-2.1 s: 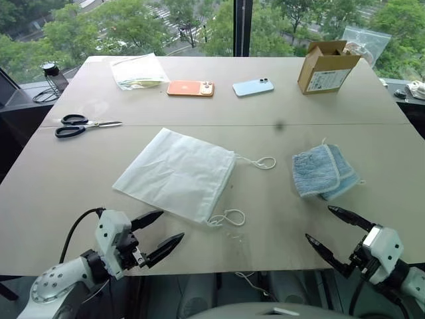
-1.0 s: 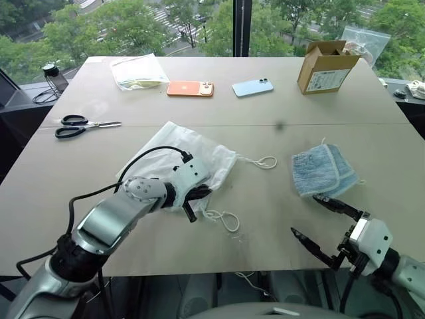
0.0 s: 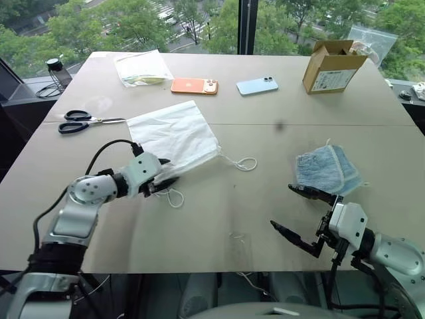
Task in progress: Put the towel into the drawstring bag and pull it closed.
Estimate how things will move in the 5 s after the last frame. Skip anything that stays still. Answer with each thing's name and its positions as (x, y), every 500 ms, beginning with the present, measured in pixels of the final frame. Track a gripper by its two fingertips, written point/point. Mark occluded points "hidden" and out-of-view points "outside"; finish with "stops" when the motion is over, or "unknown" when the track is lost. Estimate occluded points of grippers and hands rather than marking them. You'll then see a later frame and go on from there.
white drawstring bag: (173, 138) (171, 136) (171, 136) (171, 136) (170, 134) (169, 132) (168, 131) (168, 130) (174, 134) (190, 144) (211, 151)
left gripper: (170, 161)/(179, 177) (170, 148)/(185, 162) (175, 152)/(189, 165) (179, 150)/(192, 165) (178, 149)/(191, 163) (177, 146)/(190, 160) (175, 144)/(188, 158) (172, 141)/(186, 156) (182, 142)/(191, 153) (206, 150)/(205, 153) (237, 161)/(236, 164)
right gripper: (288, 185)/(270, 221) (289, 187)/(272, 223) (290, 190)/(273, 225) (290, 191)/(273, 226) (290, 191)/(273, 226) (290, 191)/(273, 226) (289, 191)/(272, 225) (289, 190)/(272, 225) (290, 179)/(271, 213) (303, 161)/(279, 189) (339, 150)/(314, 165)

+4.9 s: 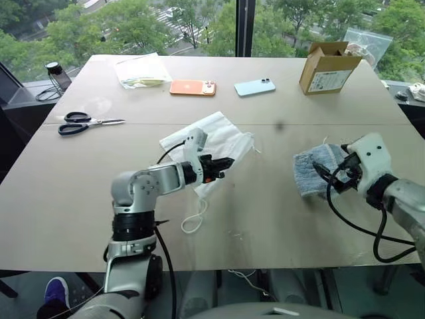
white drawstring bag: (209, 150) (218, 152) (218, 155) (223, 153) (226, 152) (224, 121) (218, 136) (214, 141) (211, 140) (208, 139) (205, 138)
blue towel: (323, 171) (323, 173) (313, 176) (248, 167) (252, 171) (240, 149) (232, 157) (226, 153) (221, 151) (217, 151) (214, 151)
left gripper: (234, 159)/(233, 162) (248, 167)/(247, 170) (250, 170)/(250, 173) (253, 161)/(253, 164) (254, 126)/(255, 129) (251, 156)/(251, 159) (250, 146)/(250, 149) (234, 135)/(234, 137) (223, 143)/(223, 145) (206, 160)/(208, 163) (190, 177)/(193, 181)
right gripper: (341, 146)/(313, 163) (328, 163)/(317, 171) (315, 171)/(310, 173) (247, 165)/(244, 167) (247, 171)/(245, 174) (244, 150)/(243, 153) (238, 150)/(234, 156) (260, 143)/(248, 149) (265, 148)/(262, 150) (262, 144)/(260, 145) (260, 139)/(258, 141)

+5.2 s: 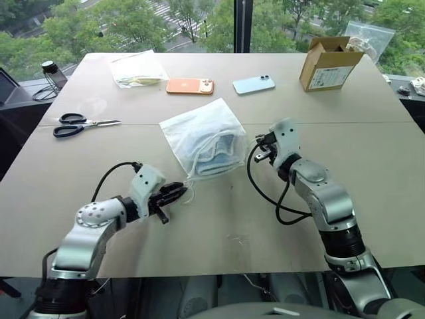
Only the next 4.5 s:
white drawstring bag: (204, 138) (206, 132) (211, 107) (216, 97) (231, 66) (250, 78) (263, 108) (271, 78) (268, 105) (265, 124)
blue towel: (212, 151) (211, 142) (208, 111) (214, 97) (228, 69) (251, 85) (264, 113) (272, 83) (269, 108) (267, 126)
left gripper: (183, 184)/(187, 188) (173, 155)/(176, 157) (135, 98)/(138, 99) (107, 74)/(110, 75) (70, 31)/(73, 33) (91, 44)/(94, 45) (131, 66)/(134, 68) (117, 43)/(120, 45) (163, 102)/(169, 107) (196, 155)/(208, 167)
right gripper: (259, 137)/(257, 139) (265, 117)/(263, 119) (287, 77)/(284, 79) (332, 51)/(328, 53) (383, 7)/(379, 9) outside (382, 66)/(378, 68) outside outside (321, 161)/(301, 179)

